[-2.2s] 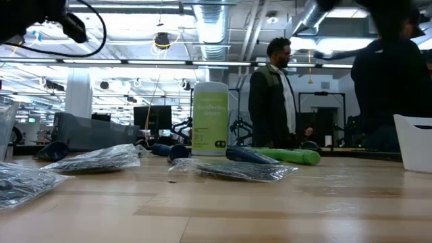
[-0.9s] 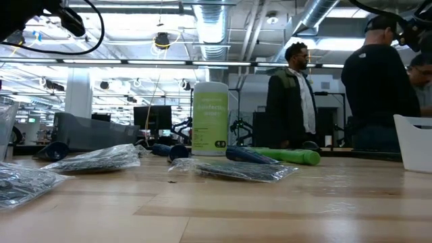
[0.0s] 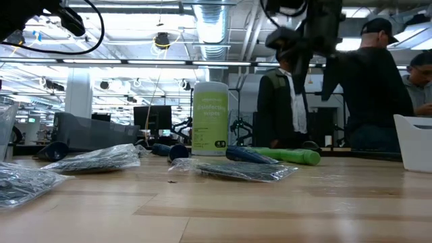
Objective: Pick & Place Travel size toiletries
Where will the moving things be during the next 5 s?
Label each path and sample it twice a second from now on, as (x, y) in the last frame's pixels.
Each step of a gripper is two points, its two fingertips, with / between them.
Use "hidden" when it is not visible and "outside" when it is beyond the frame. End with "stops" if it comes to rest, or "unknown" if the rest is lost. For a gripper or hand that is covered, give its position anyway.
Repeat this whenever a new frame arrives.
green travel bottle: (293, 156) (293, 156) (293, 156) (294, 156) (294, 156) (296, 156) (298, 156) (300, 157) (302, 157) (302, 156) (291, 140)
robot's right gripper: (298, 96)/(322, 101) (292, 126)/(317, 133) (292, 163)/(315, 164) (297, 169)/(309, 168) (273, 113)/(276, 115) (292, 155)/(278, 151) (290, 165)/(282, 161) (268, 122)/(283, 123) (284, 149)/(299, 146) (287, 163)/(297, 160) (285, 158)/(291, 157)

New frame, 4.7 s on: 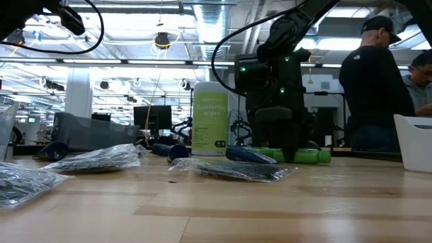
green travel bottle: (302, 156) (283, 129) (313, 23) hidden hidden hidden hidden hidden hidden hidden hidden
robot's right gripper: (288, 163)/(295, 161) (269, 133)/(275, 135) (273, 3)/(277, 21) outside outside outside outside/(347, 24) (263, 96)/(269, 98) (252, 140)/(249, 137) (252, 154)/(248, 151) (245, 136)/(247, 136)

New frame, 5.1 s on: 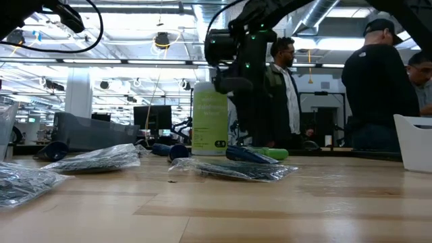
green travel bottle: (269, 155) (269, 155) (269, 155) (267, 155) (268, 155) (268, 155) (262, 131) (333, 87) hidden hidden hidden
robot's right gripper: (243, 132)/(249, 132) (245, 133)/(269, 134) (261, 148)/(287, 146) (253, 151)/(278, 151) (256, 161)/(281, 162) (261, 162)/(275, 163) (249, 138)/(262, 138) (299, 104)/(313, 104) outside outside outside

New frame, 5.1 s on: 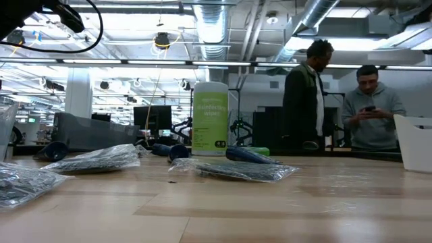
robot's right gripper: outside (354, 21)/(380, 34) (263, 87)/(262, 88) (253, 129)/(243, 125) (238, 146)/(228, 141) (240, 155)/(231, 150) (239, 154)/(233, 151) (241, 159)/(236, 157) (233, 155)/(232, 155) (241, 132)/(250, 133) (245, 145)/(266, 146)

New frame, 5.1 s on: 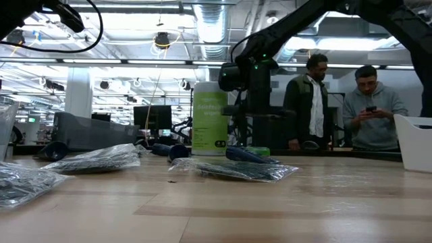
green travel bottle: (255, 152) (258, 152) (259, 152) (260, 144) (292, 93) (401, 15) hidden hidden hidden hidden hidden
robot's right gripper: (245, 146)/(266, 147) (243, 156)/(265, 158) (245, 157)/(264, 158) (247, 153)/(257, 154) (254, 103)/(265, 105) outside outside outside outside (293, 46)/(304, 54) (253, 100)/(268, 102)

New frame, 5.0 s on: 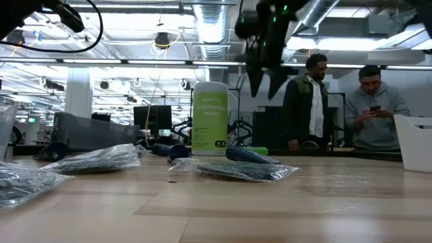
green travel bottle: (251, 152) (251, 152) (250, 152) (250, 152) (251, 152) (253, 152) (266, 153) (271, 153) stops
robot's right gripper: (252, 96)/(267, 99) (245, 140)/(264, 142) (240, 142)/(259, 145) (243, 143)/(262, 145) (256, 146)/(276, 146) (235, 132)/(257, 136) (249, 146)/(271, 148) (257, 147)/(278, 146) (254, 138)/(274, 138) (257, 144)/(277, 144) (258, 151)/(279, 152)

